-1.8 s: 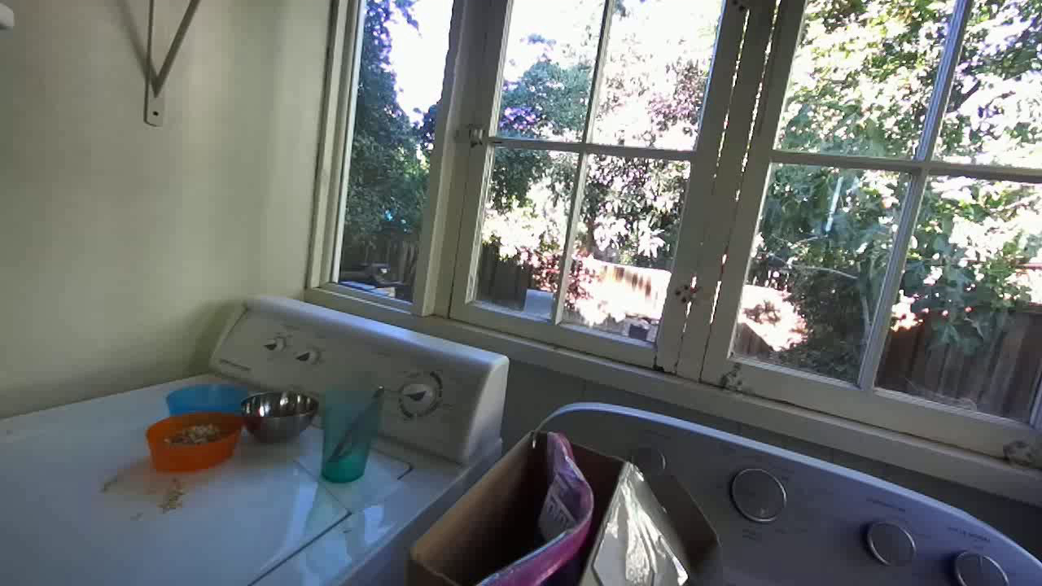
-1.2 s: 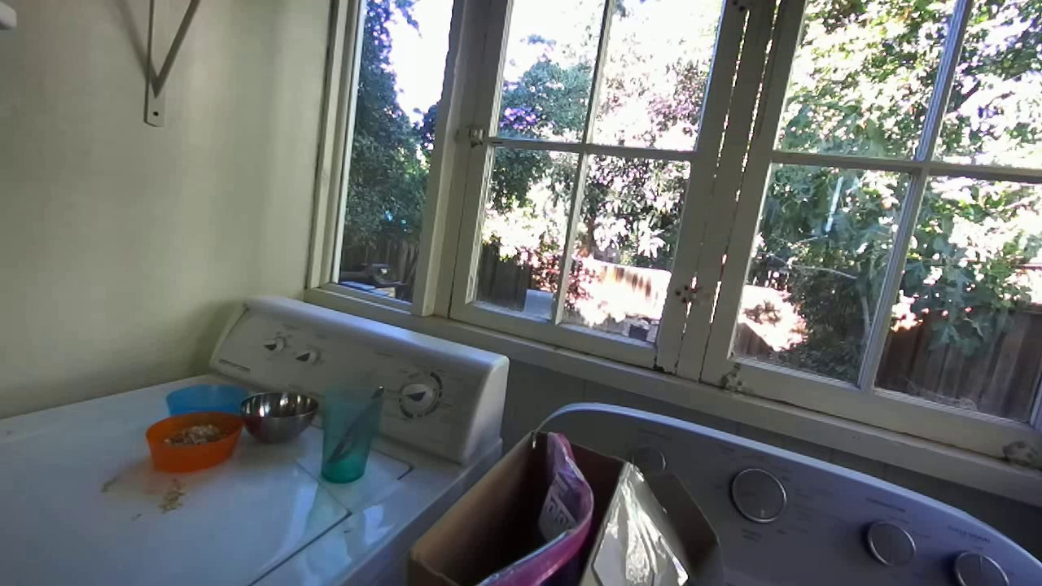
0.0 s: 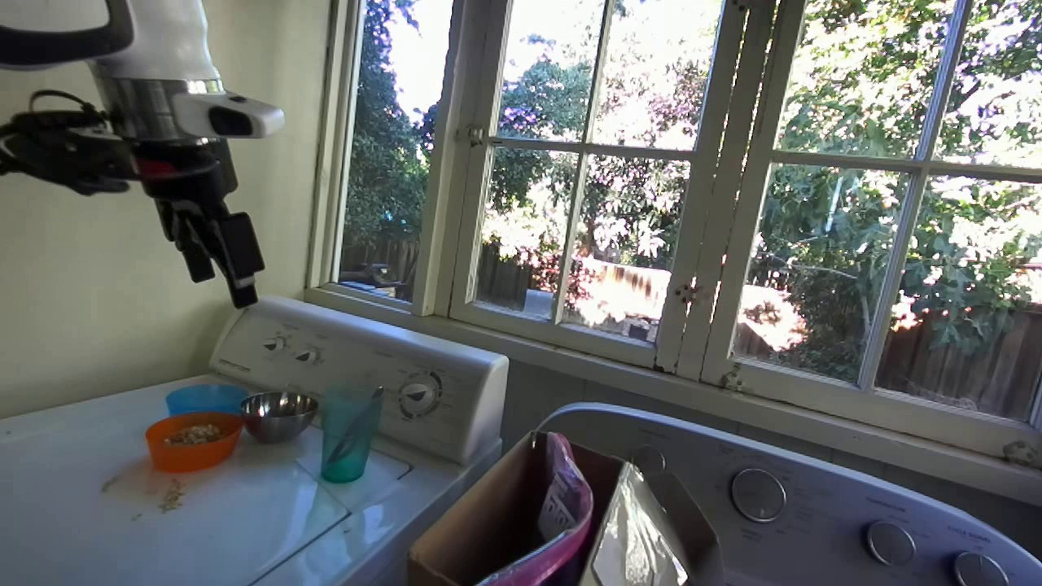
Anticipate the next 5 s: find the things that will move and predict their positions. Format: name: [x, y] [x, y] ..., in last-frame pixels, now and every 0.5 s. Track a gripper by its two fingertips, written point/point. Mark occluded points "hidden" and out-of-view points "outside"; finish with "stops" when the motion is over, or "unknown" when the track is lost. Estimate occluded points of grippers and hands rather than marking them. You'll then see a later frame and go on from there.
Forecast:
gripper: [246, 304]/[206, 281] [272, 309]/[228, 288] [272, 309]/[228, 287] [305, 301]/[254, 285] [401, 323]/[347, 310] [440, 353]/[386, 333] [419, 374]/[369, 348] [406, 374]/[357, 347] [388, 402]/[345, 371] [398, 400]/[357, 374] [395, 398]/[359, 378]

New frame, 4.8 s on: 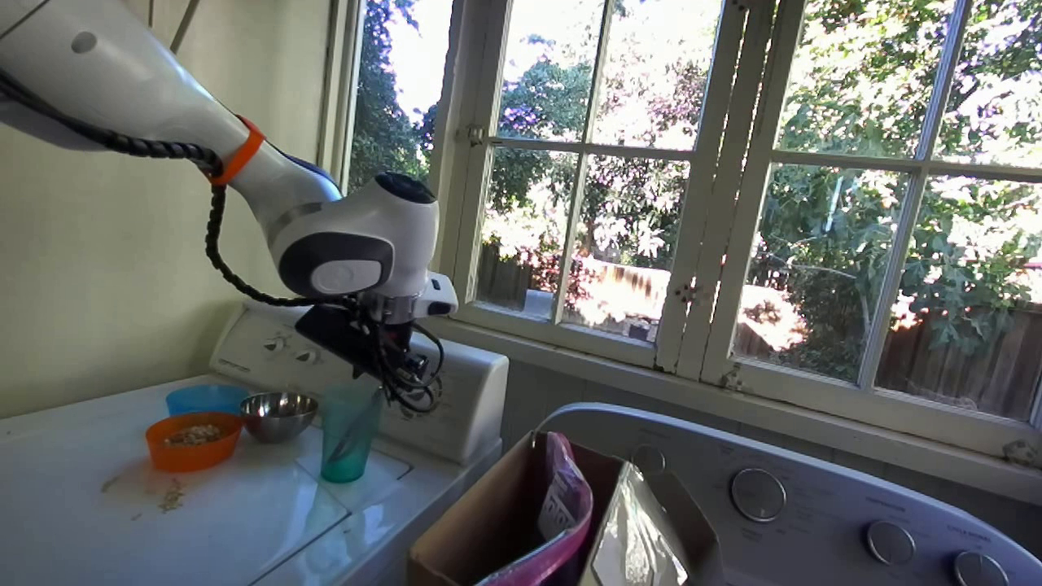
metal spoon: [353, 426] [353, 426] [353, 426] [353, 426] [353, 426] [348, 426] [341, 421] [344, 399] [346, 363] [334, 324] [297, 284]
gripper: [395, 398]/[359, 378] [394, 398]/[359, 379] [381, 399]/[355, 384] [389, 402]/[365, 389] [384, 400]/[364, 390] [373, 396]/[370, 394] [372, 394]/[369, 393] [373, 363]/[371, 362] [368, 334]/[366, 333] [346, 285]/[343, 285] [294, 235]/[292, 235]

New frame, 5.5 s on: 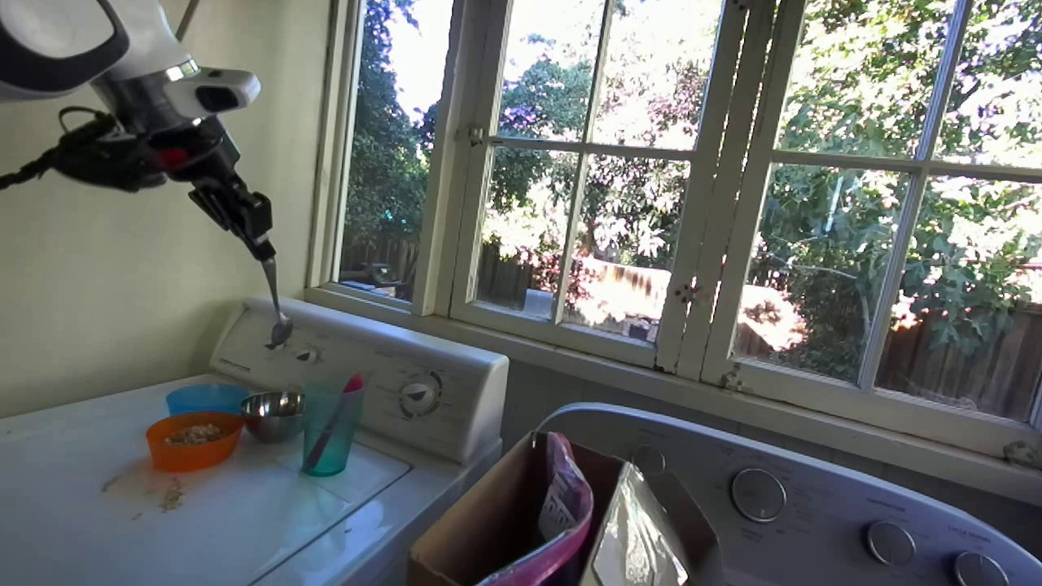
metal spoon: [275, 303] [256, 333] [219, 355] [206, 373] [205, 376] [204, 380] [212, 393] [212, 409] [213, 416] [213, 423] [209, 430]
gripper: [269, 257]/[267, 256] [238, 310]/[237, 309] [210, 322]/[208, 321] [203, 340]/[202, 338] [205, 344]/[203, 342] [205, 346]/[203, 344] [211, 363]/[210, 361] [214, 383]/[213, 381] [211, 397]/[210, 395] [220, 405]/[218, 403] [218, 419]/[217, 416]

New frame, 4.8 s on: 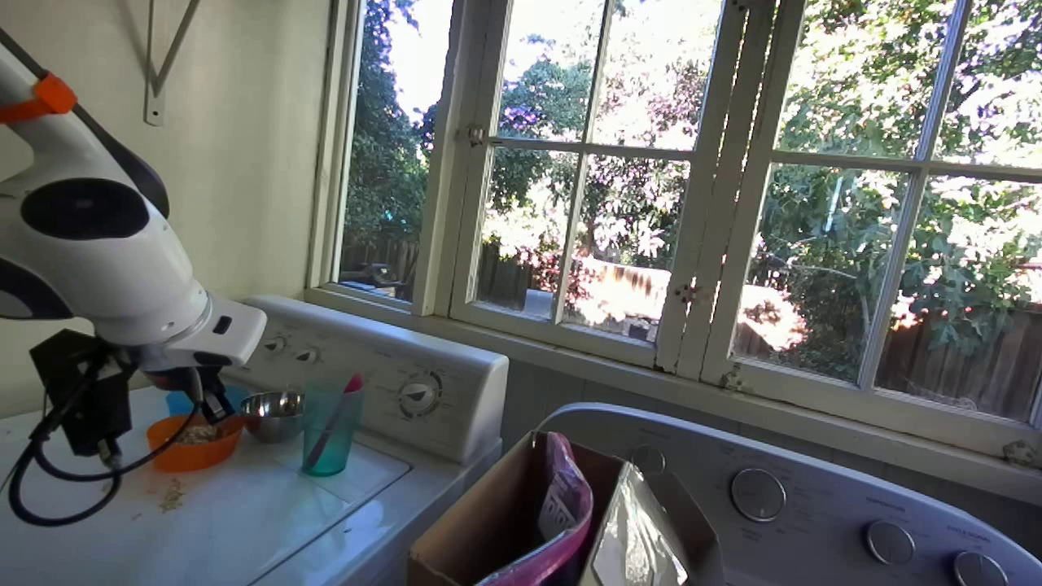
gripper: [220, 414]/[219, 412] [204, 427]/[203, 424] [175, 436]/[174, 433] [170, 438]/[170, 435] [179, 430]/[178, 427] [179, 434]/[179, 430] [180, 438]/[180, 434] [173, 433]/[173, 430] [182, 430]/[182, 427] [223, 414]/[223, 411] [261, 409]/[261, 406]

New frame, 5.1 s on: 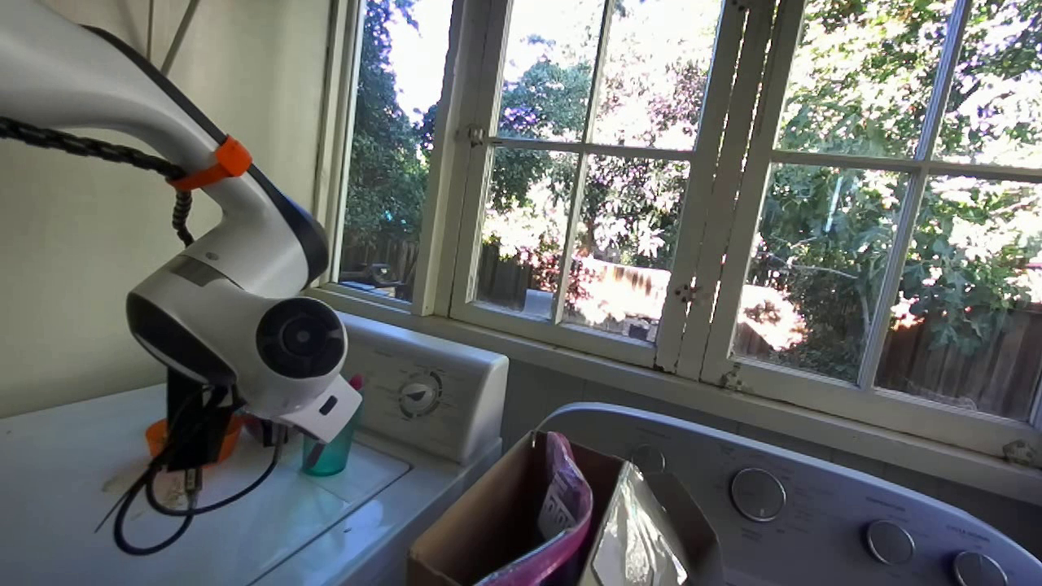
metal spoon: hidden hidden hidden hidden hidden [277, 398] [221, 417] [210, 423] [206, 426] [216, 428] [228, 430]
orange bowl of cereal: [194, 441] [187, 443] [186, 443] [186, 443] [186, 443] [187, 443] [189, 443] [189, 443] [189, 443] [202, 439] [218, 435]
gripper: [264, 410]/[264, 407] [247, 423]/[246, 420] [265, 409]/[263, 408] [297, 392]/[295, 391] [305, 383]/[303, 382] [276, 361]/[274, 359] [195, 406]/[193, 402] [189, 423]/[187, 420] [178, 416]/[176, 414] [214, 423]/[212, 421] [216, 430]/[213, 429]

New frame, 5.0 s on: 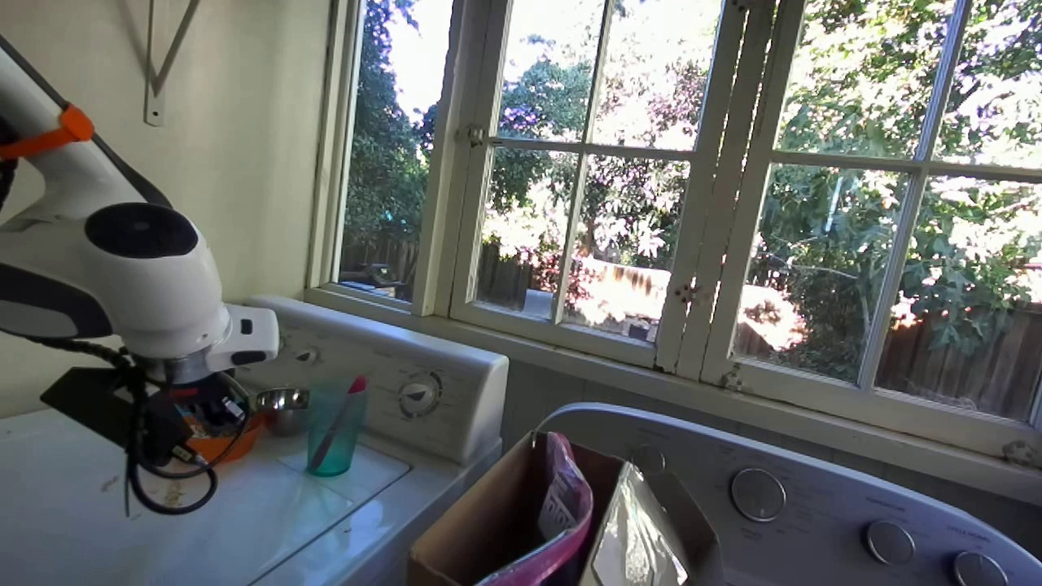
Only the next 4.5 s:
orange bowl of cereal: [218, 435] [215, 436] [213, 436] [204, 442] [191, 446] stops
gripper: [216, 430]/[213, 429] [195, 443]/[193, 441] [162, 442]/[160, 439] [148, 437]/[147, 434] [146, 437]/[145, 434] [189, 425]/[189, 422] [204, 408]/[204, 405] [224, 394]/[224, 391] [248, 408]/[247, 405] [262, 415]/[260, 413]

